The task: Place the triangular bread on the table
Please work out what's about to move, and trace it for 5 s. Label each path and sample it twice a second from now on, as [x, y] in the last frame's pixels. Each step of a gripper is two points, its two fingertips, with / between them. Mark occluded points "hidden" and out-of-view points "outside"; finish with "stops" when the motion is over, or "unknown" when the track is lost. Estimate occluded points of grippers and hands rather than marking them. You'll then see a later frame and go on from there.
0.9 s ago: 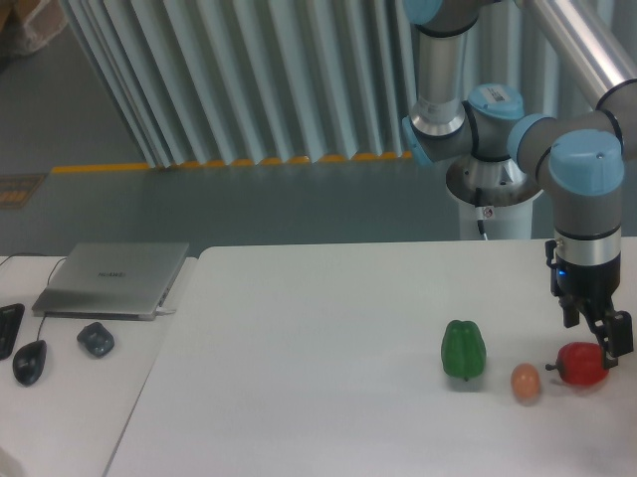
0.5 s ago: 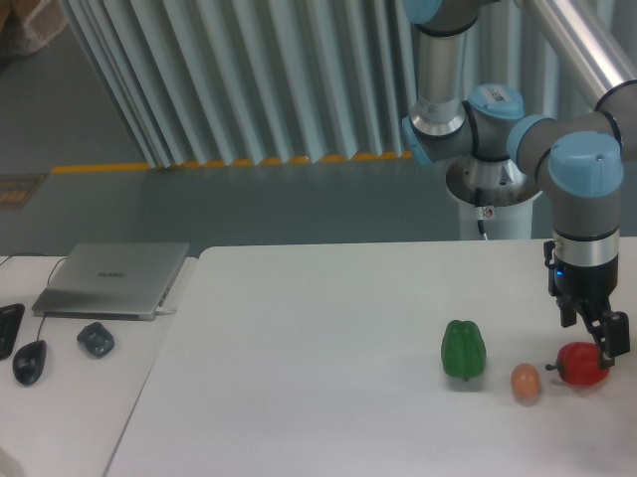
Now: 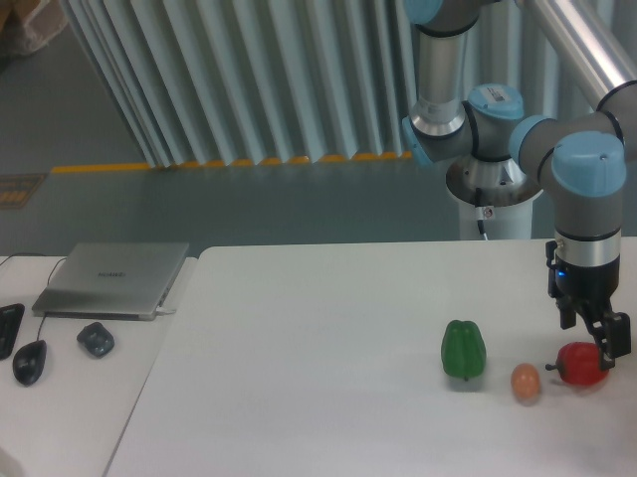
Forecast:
gripper: [598, 374]/[562, 337] [608, 377]/[570, 340] outside/[602, 351] outside outside outside outside outside outside outside outside

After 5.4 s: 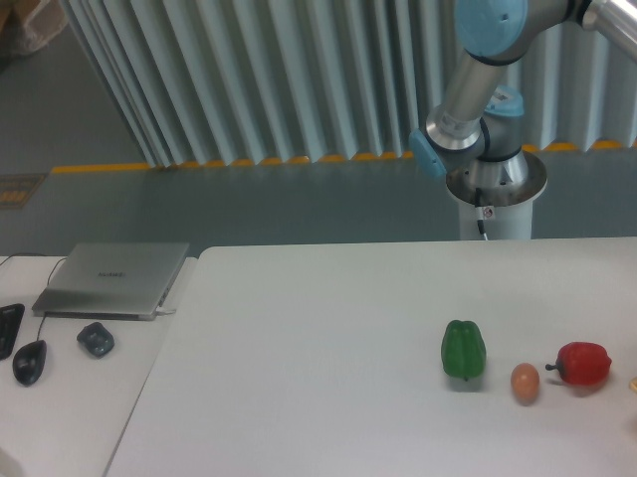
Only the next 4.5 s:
triangular bread: hidden hidden hidden hidden [559, 369] [524, 419] [502, 431] [488, 430] [483, 428] [481, 426]
gripper: outside outside outside [621, 324]/[621, 324] [552, 348]/[552, 348] [521, 402]/[521, 402] [494, 418]/[494, 418] [501, 424]/[485, 415] [565, 410]/[508, 387] [541, 392]/[504, 355]

